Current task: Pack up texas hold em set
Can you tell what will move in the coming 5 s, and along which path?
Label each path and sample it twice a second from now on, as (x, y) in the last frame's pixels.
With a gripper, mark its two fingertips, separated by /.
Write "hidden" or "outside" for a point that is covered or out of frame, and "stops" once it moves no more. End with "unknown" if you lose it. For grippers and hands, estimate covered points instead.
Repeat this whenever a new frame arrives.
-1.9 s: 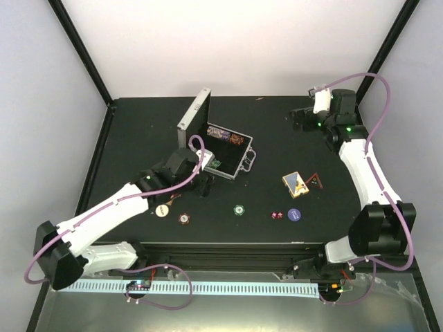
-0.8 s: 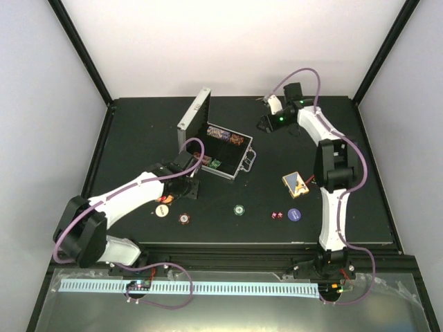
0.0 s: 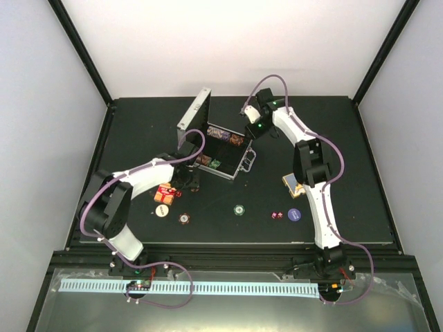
aluminium poker case: (214, 138) (214, 140) (216, 146) (217, 151) stops
left gripper: (193, 190)/(198, 176) (193, 189)/(198, 176) (193, 187)/(198, 175) (191, 186)/(196, 175) (188, 187)/(194, 177) (179, 190)/(188, 181) (157, 190)/(181, 184) (142, 190)/(177, 186) (146, 190)/(179, 188) (149, 191)/(178, 190) (150, 194)/(177, 191)
right gripper: (245, 133)/(252, 140) (245, 139)/(251, 145) (249, 152)/(256, 159) (250, 162)/(257, 170) (248, 159)/(255, 166) (247, 157)/(254, 165) (250, 160)/(258, 166) (252, 161)/(261, 167) (252, 164)/(260, 169) (252, 165)/(260, 171) (252, 169)/(260, 174)

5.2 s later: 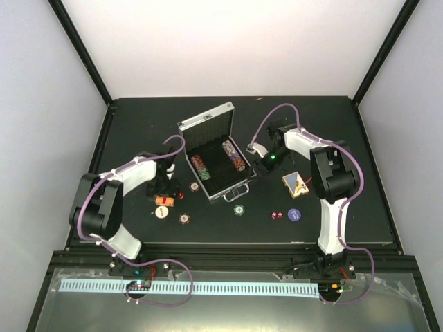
red card box: (165, 196) (178, 183) (224, 157) (228, 173) (226, 177) (225, 178) stops
left gripper: (151, 196)/(177, 192) (171, 190)/(187, 181) (215, 173)/(228, 163) (221, 185)/(234, 175) (219, 186)/(233, 178) (219, 187)/(233, 180) (219, 187)/(233, 181) (218, 188)/(232, 182) (217, 188)/(232, 180) (213, 181)/(227, 171) (212, 180)/(226, 170)
right gripper: (252, 171)/(260, 176) (249, 180)/(259, 185) (261, 183)/(270, 187) (264, 183)/(272, 187) (266, 183)/(275, 187) (267, 182)/(276, 187) (267, 182)/(276, 187) (267, 182)/(276, 187) (272, 177)/(285, 179) (280, 176)/(294, 176) (283, 181)/(300, 177)

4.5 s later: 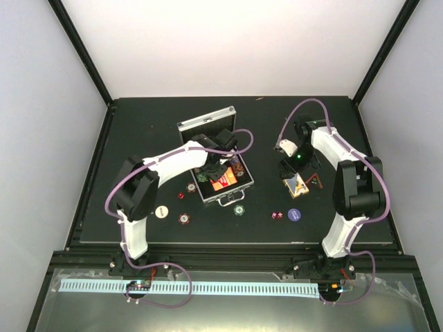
aluminium poker case: (215, 156) (215, 156) (215, 156) (215, 156) (215, 156) (215, 156) (215, 156) (215, 156) (215, 156) (224, 163) (238, 174)
red card box: (224, 181) (224, 181) (224, 181) (224, 181) (224, 181) (224, 181) (224, 181) (224, 181) (224, 181) (229, 183) (238, 188)
blue and yellow card box: (296, 185) (296, 185) (296, 185) (296, 185) (297, 184) (295, 181) (284, 172) (278, 167) (278, 168) (273, 169) (267, 170)
left gripper: (213, 181)/(226, 171) (212, 180)/(226, 170) (213, 178)/(226, 168) (213, 174)/(226, 165) (212, 174)/(224, 164) (202, 181)/(213, 172) (175, 185)/(184, 179) (163, 177)/(171, 172) (170, 165)/(178, 159) (185, 159)/(191, 151) (204, 158)/(208, 150)
right gripper: (280, 176)/(295, 176) (283, 182)/(301, 177) (285, 186)/(305, 178) (286, 187)/(305, 179) (287, 186)/(305, 178) (285, 183)/(303, 174) (276, 175)/(292, 166) (270, 171)/(286, 163) (271, 173)/(286, 165) (269, 176)/(282, 166) (265, 177)/(274, 165)

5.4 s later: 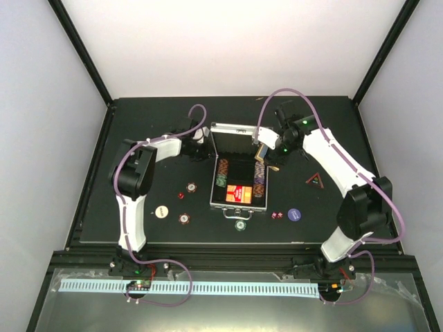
blue and yellow card box: (268, 157) (262, 150) (264, 162) (257, 175) (244, 170) (239, 166) (239, 167) (239, 170) stops
left gripper: (208, 158)/(213, 151) (208, 153)/(210, 148) (207, 155)/(209, 150) (203, 157)/(204, 153) (191, 158)/(193, 153) (186, 160)/(188, 155) (186, 160)/(188, 155) (186, 160)/(188, 155) (186, 161)/(188, 156) (185, 163)/(187, 159) (184, 166)/(186, 162)
right gripper: (267, 165)/(274, 153) (260, 157)/(269, 146) (263, 170)/(271, 157) (259, 183)/(262, 169) (246, 177)/(246, 163) (242, 173)/(242, 159) (242, 173)/(242, 158) (243, 173)/(243, 158) (248, 177)/(248, 164) (250, 184)/(249, 172) (242, 173)/(242, 165)

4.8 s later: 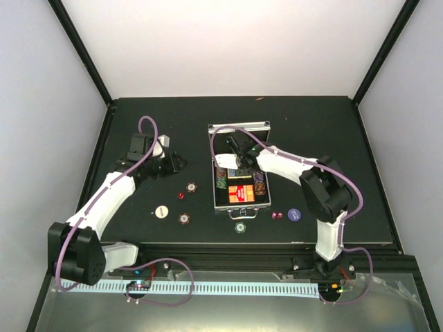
left gripper: (184, 166)/(186, 162) (184, 167)/(186, 163) (183, 171)/(185, 167) (177, 186)/(181, 182) (175, 195)/(180, 191) stops
right gripper: (242, 174)/(242, 165) (242, 173)/(242, 165) (243, 176)/(243, 168) (260, 195)/(260, 187) (275, 215)/(275, 206) (280, 221)/(280, 212) (278, 219)/(279, 212) (274, 204)/(274, 198) (269, 190)/(270, 183) (262, 181)/(262, 175) (251, 184)/(251, 178)

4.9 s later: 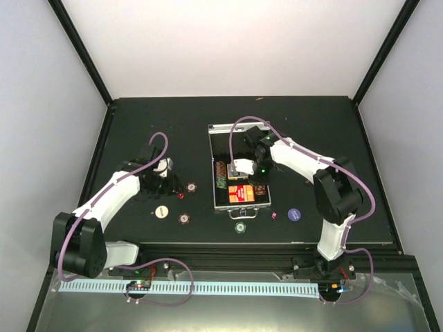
red die: (181, 196) (181, 196) (181, 196) (181, 196) (181, 196) (182, 195) hidden hidden hidden (233, 183) (234, 183)
left gripper: (176, 196)/(182, 192) (176, 196)/(182, 192) (176, 197)/(183, 193) (177, 200)/(183, 196) (178, 198)/(185, 195) (180, 198)/(186, 194) (188, 192)/(194, 189) (212, 189)/(218, 185) (227, 186)/(233, 182) (229, 185)/(236, 181) (216, 197)/(225, 191)
right gripper: (251, 184)/(252, 178) (248, 184)/(248, 178) (246, 182)/(247, 176) (250, 189)/(252, 183) (250, 192)/(253, 186) (250, 192)/(253, 186) (251, 192)/(254, 186) (257, 194)/(260, 188) (261, 196)/(265, 190) (262, 197)/(266, 191) (270, 212)/(272, 204)

